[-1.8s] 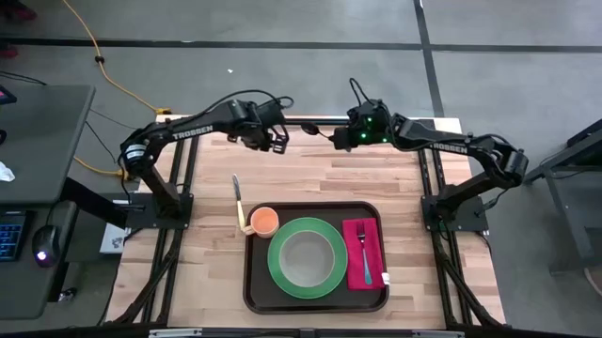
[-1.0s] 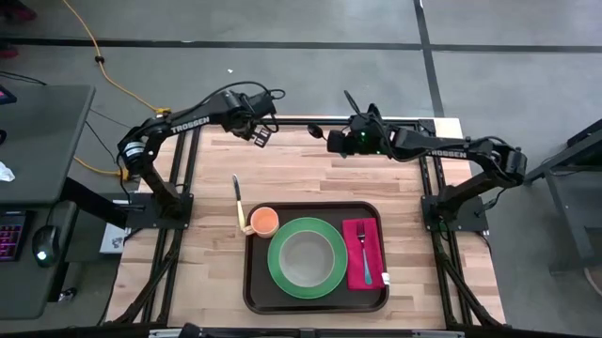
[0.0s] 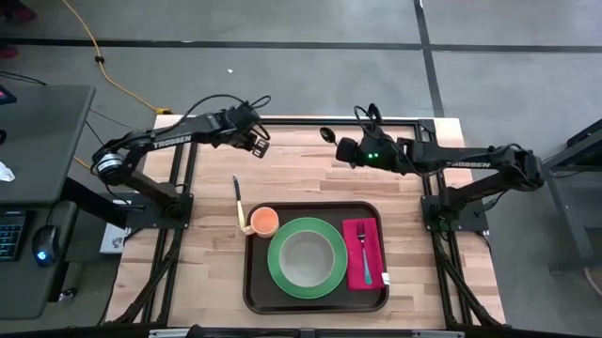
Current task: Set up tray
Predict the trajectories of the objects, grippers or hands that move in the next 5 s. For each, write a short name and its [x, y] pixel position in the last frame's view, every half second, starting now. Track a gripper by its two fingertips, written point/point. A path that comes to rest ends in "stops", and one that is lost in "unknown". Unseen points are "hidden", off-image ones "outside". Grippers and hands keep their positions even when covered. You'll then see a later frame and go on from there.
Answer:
spoon with teal handle: [340, 149] [338, 163] [344, 184] [352, 201] [361, 203] [371, 193] [383, 180] [383, 171] [374, 174] [369, 181] [365, 178]
robot's left gripper: [251, 139]/[254, 140] [245, 143]/[248, 145] [244, 150]/[247, 151] [244, 150]/[247, 151] [245, 150]/[247, 152] [245, 152]/[248, 153] [245, 151]/[248, 153] [245, 151]/[248, 152] [245, 151]/[248, 152] [248, 152]/[251, 153] [268, 149]/[270, 150]
robot's right gripper: [339, 150]/[339, 150] [337, 162]/[337, 162] [341, 185]/[341, 185] [350, 206]/[350, 206] [356, 207]/[356, 207] [370, 195]/[370, 195] [383, 181]/[383, 181] [385, 171]/[385, 171] [374, 174]/[374, 174] [370, 185]/[370, 185] [368, 182]/[368, 182]

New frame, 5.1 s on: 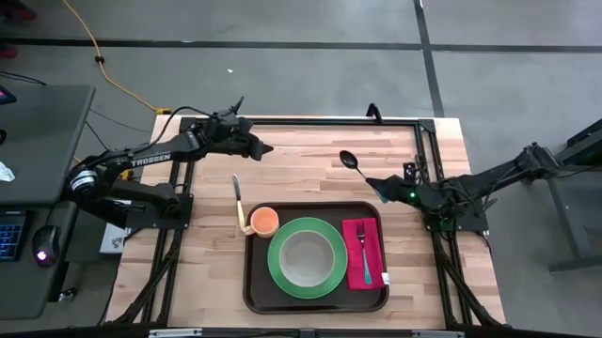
spoon with teal handle: [364, 177] [358, 170] [349, 157] [339, 144] [330, 132] [325, 126] [320, 122] [315, 121] [309, 119] stops
robot's left gripper: [272, 148]/[273, 149] [279, 150]/[281, 150] [284, 140]/[285, 140] [294, 140]/[294, 140] [301, 140]/[301, 140] [305, 127]/[305, 127] [307, 119]/[307, 119] stops
robot's right gripper: [366, 180]/[366, 180] [359, 173]/[359, 173] [351, 164]/[351, 164] [342, 148]/[342, 148] [332, 137]/[332, 137] [329, 132]/[329, 132] [325, 128]/[325, 128] [323, 127]/[323, 127] [309, 126]/[309, 126] stops

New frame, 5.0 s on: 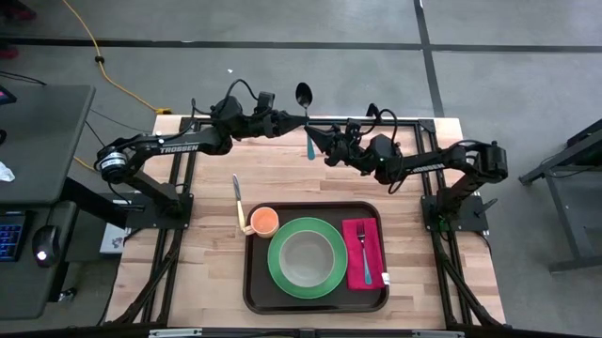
spoon with teal handle: [307, 121] [307, 121] [307, 122] [307, 124] [305, 124] [305, 131] stops
robot's left gripper: [309, 117]/[309, 117] [309, 118]/[309, 118] [309, 120]/[309, 120] [310, 121]/[310, 121] [307, 120]/[307, 120] [307, 128]/[307, 128] stops
robot's right gripper: [307, 128]/[307, 128] [306, 129]/[306, 129] [306, 131]/[306, 131] [303, 136]/[303, 135] [303, 142]/[301, 140] [302, 145]/[301, 144] [302, 148]/[301, 147] [307, 145]/[307, 144] stops

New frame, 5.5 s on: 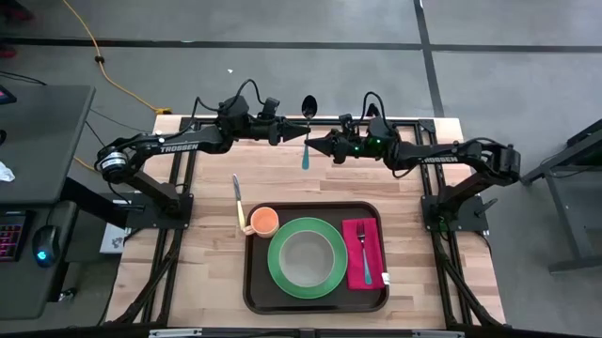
spoon with teal handle: [308, 132] [307, 133] [307, 134] [307, 133] [307, 134] [306, 135] [306, 135] [309, 134] [326, 140] [344, 154] [364, 175]
robot's right gripper: [307, 141]/[307, 141] [307, 141]/[307, 141] [307, 141]/[307, 141] [307, 140]/[307, 140] [307, 140]/[307, 140] [307, 139]/[307, 139] [307, 138]/[307, 138] [311, 137]/[311, 137] [324, 141]/[324, 141] [350, 157]/[350, 157] [375, 174]/[375, 174]

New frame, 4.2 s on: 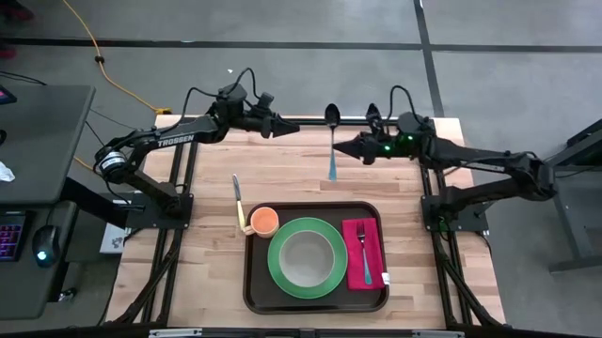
spoon with teal handle: [332, 142] [352, 162] [373, 183] [368, 205] [364, 218] [360, 228] [359, 234] [356, 248] [353, 256] stops
robot's right gripper: [333, 146]/[333, 146] [362, 163]/[362, 163] [373, 186]/[373, 186] [368, 208]/[368, 208] [361, 229]/[361, 229] [358, 236]/[358, 236] [359, 234]/[359, 234] [357, 240]/[357, 240] [352, 243]/[352, 243] [355, 248]/[355, 248] [359, 257]/[359, 257]

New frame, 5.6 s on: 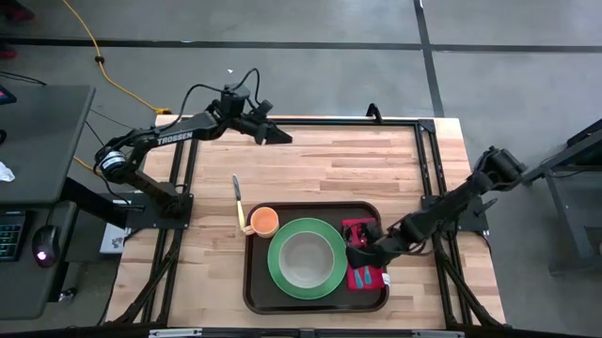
robot's left gripper: [292, 139]/[292, 141] [285, 137]/[285, 143] [271, 137]/[270, 143] [265, 148]/[264, 156] [263, 163]/[261, 170] [262, 168]/[261, 175] stops
robot's right gripper: [357, 262]/[357, 262] [358, 260]/[358, 260] [358, 259]/[358, 259] [355, 261]/[357, 260] [353, 262]/[357, 261] [350, 257]/[354, 256] [350, 261]/[354, 261] [349, 256]/[353, 256] stops

